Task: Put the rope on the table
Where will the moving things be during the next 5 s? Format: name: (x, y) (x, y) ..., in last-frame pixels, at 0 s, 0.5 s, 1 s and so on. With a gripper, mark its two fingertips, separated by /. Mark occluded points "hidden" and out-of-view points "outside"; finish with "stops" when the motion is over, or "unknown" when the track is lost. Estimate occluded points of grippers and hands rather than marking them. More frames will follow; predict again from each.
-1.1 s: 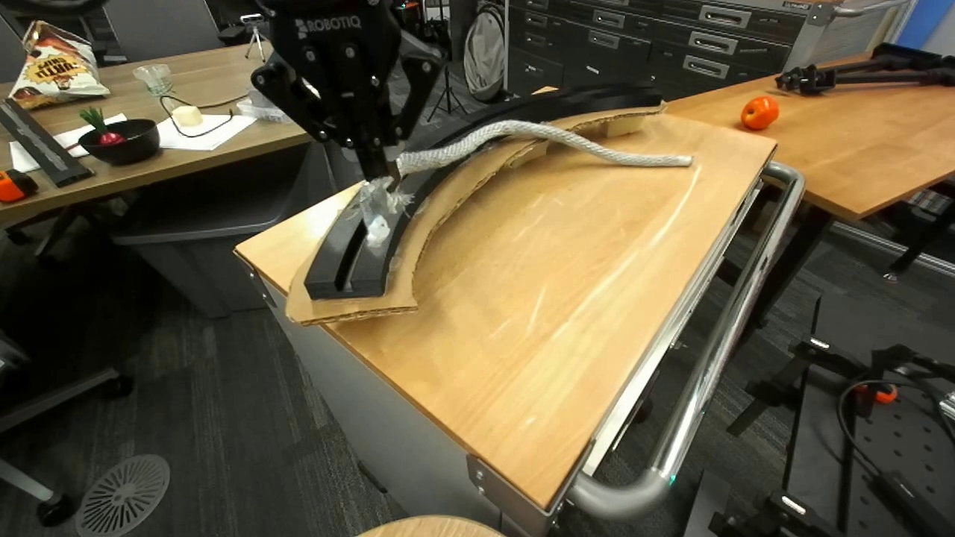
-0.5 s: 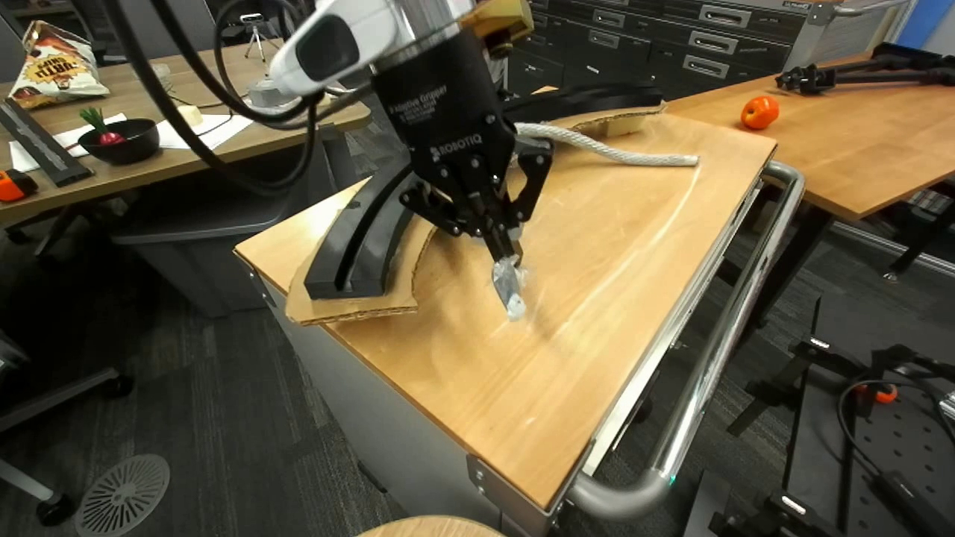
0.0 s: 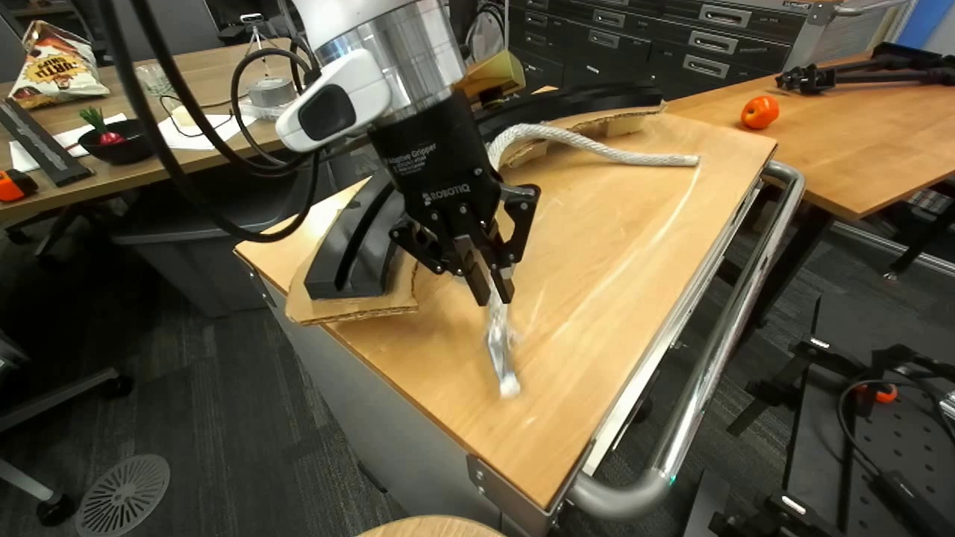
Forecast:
white braided rope: (531, 224) (531, 224) (531, 224) (531, 224) (531, 224) (531, 224) (531, 224) (533, 224) (533, 221) (536, 233) (540, 276)
gripper: (489, 300)/(509, 298) (429, 228)/(503, 238) (454, 173)/(548, 196) (488, 153)/(557, 183) (506, 110)/(551, 147) (512, 132)/(528, 146) (493, 130)/(506, 143) (479, 128)/(509, 156) (487, 136)/(496, 144) (500, 154)/(504, 158) (556, 217)/(562, 220)

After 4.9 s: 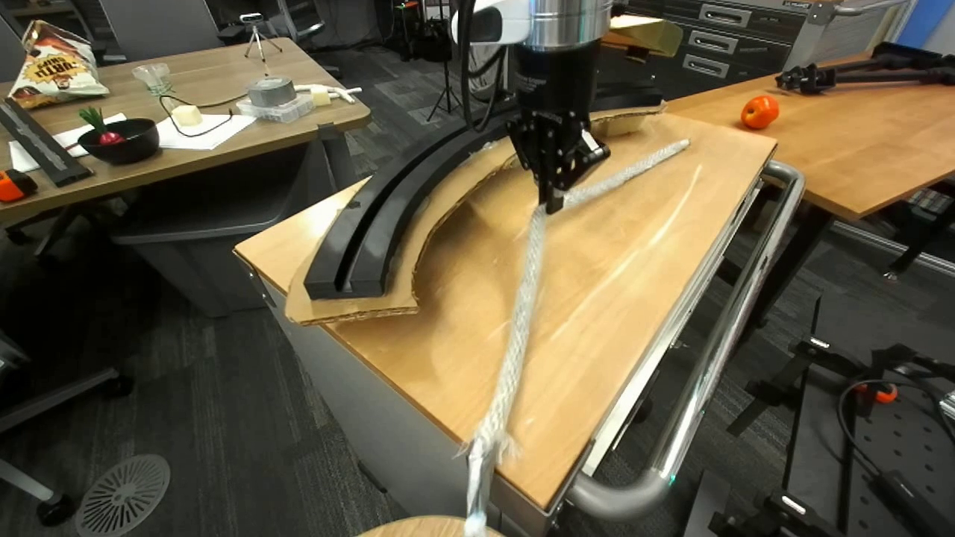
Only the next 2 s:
gripper: (545, 205)/(550, 209) (584, 225)/(589, 228) (567, 193)/(577, 201) (556, 133)/(589, 165) (663, 77)/(717, 108)

